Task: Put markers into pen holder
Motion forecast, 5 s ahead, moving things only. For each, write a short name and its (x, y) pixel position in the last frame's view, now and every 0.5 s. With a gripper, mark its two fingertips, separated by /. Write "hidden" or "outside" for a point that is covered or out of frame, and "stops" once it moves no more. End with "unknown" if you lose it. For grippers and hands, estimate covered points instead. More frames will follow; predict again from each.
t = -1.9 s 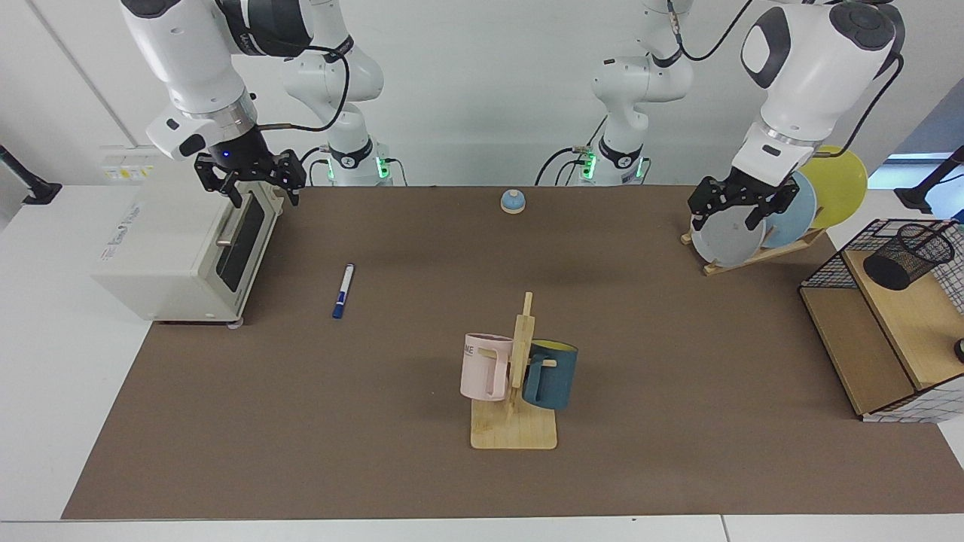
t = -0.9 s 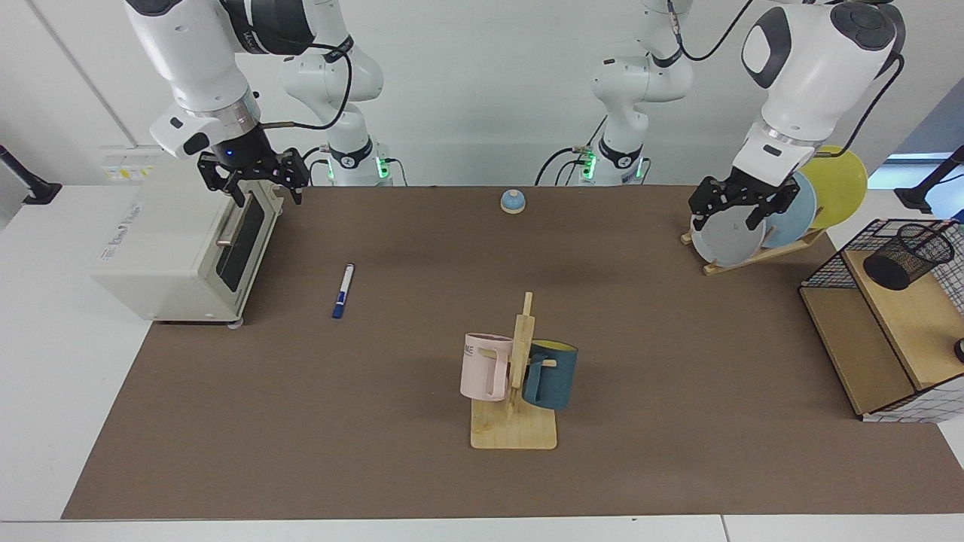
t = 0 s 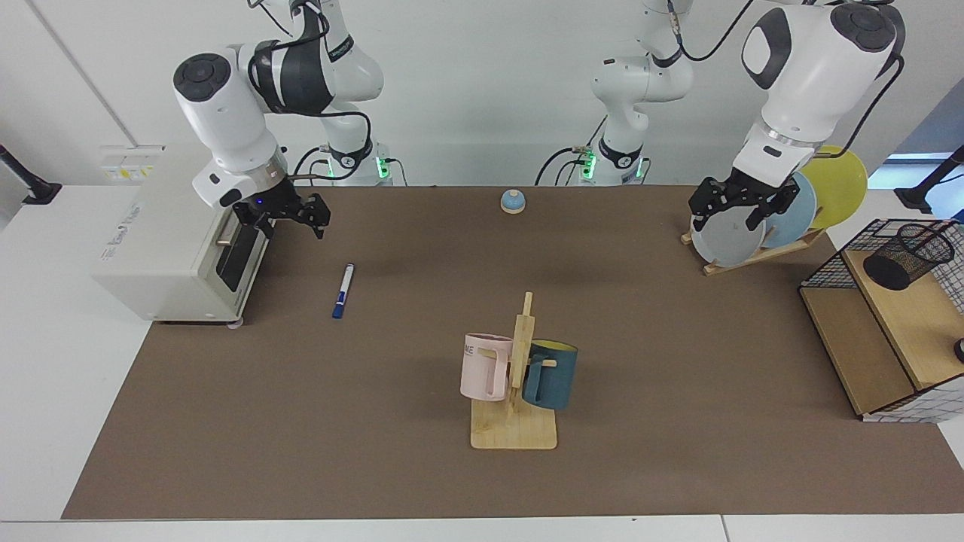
white marker with blue cap: (343, 291) (343, 291) (343, 291) (343, 291) (343, 291) (343, 291) (342, 289) (368, 269) (453, 229) (517, 220) (552, 223)
robot's left gripper: (699, 228)/(748, 228) (699, 229)/(748, 228) (699, 229)/(748, 228) (696, 229)/(745, 228) (696, 229)/(745, 228) (696, 229)/(745, 228) (696, 229)/(745, 228) (692, 227)/(741, 227) (667, 217)/(717, 234) (646, 205)/(682, 239) (604, 171)/(635, 196)
robot's right gripper: (275, 237)/(321, 237) (310, 256)/(350, 257) (319, 264)/(357, 265) (319, 287)/(356, 288) (319, 299)/(357, 300) (319, 299)/(356, 300) (332, 302)/(343, 302) (358, 283)/(365, 284) (445, 241)/(451, 243) (506, 225)/(510, 230) (546, 238)/(549, 243)

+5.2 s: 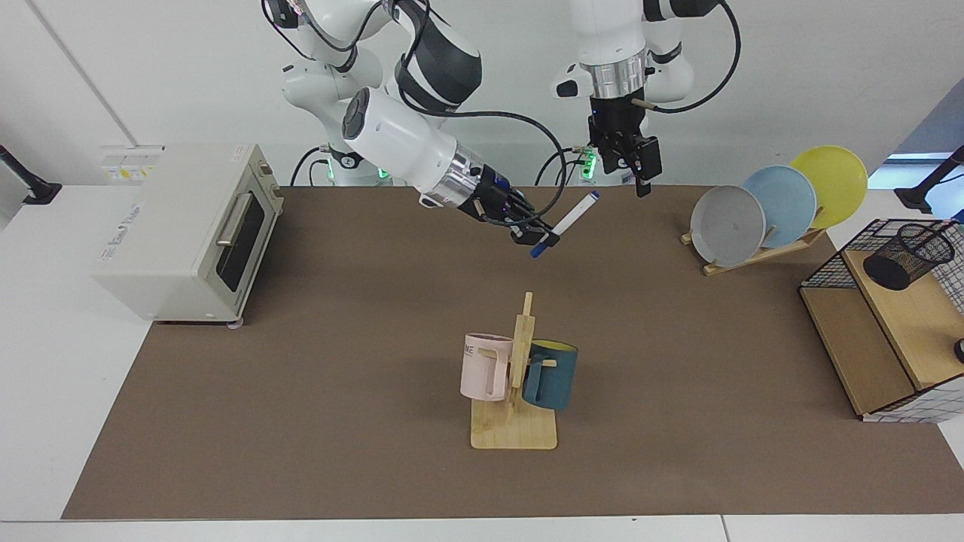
white marker with blue cap: (565, 224) (569, 224) (575, 224) (577, 224) (581, 225) (621, 231) (711, 237) (810, 232) (901, 223) (948, 226) (944, 241)
robot's left gripper: (611, 173)/(642, 194) (598, 191)/(625, 215) (590, 199)/(615, 226) (589, 212)/(599, 225) (591, 216)/(595, 221) (635, 219)/(641, 225) (723, 224)/(731, 230) (824, 216)/(835, 220) (922, 201)/(932, 207) outside outside
robot's right gripper: (553, 236)/(556, 242) (557, 237)/(559, 242) (565, 235)/(568, 240) (565, 236)/(568, 241) (565, 236)/(568, 242) (546, 228)/(567, 251) (466, 225)/(504, 240) (400, 233)/(444, 240) (312, 248)/(363, 245) (285, 255)/(340, 249) (247, 223)/(301, 224)

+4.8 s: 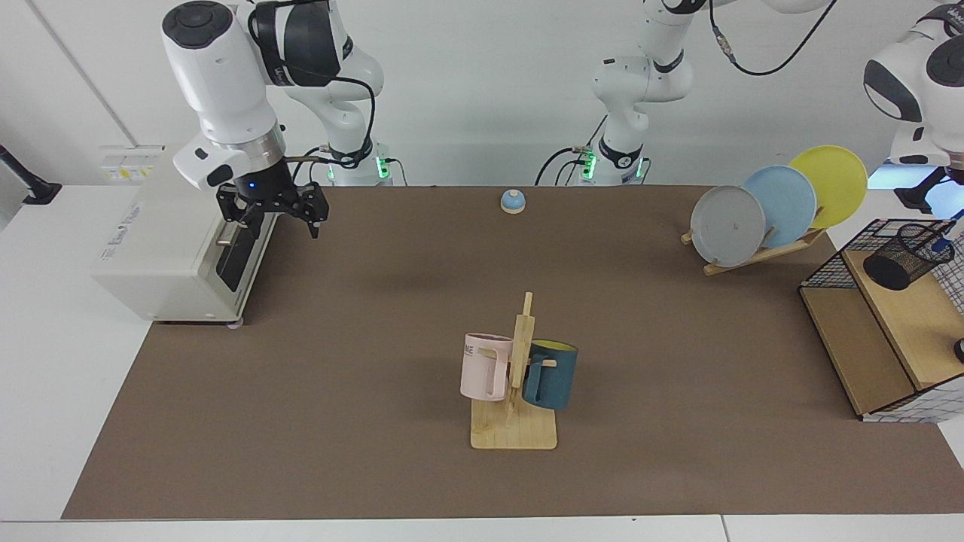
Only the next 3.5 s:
white marker with blue cap: (952, 236) (932, 249) (920, 256) stops
robot's left gripper: outside outside (931, 203)/outside (841, 240)/(892, 271) (734, 265)/(787, 283) (707, 252)/(761, 262) (711, 211)/(765, 215) (716, 218)/(770, 221)
robot's right gripper: (261, 237)/(315, 236) (246, 221)/(299, 223) (245, 221)/(298, 223) (244, 221)/(298, 223) (247, 221)/(300, 223) (251, 221)/(305, 222) (247, 221)/(300, 223) (233, 221)/(286, 224)

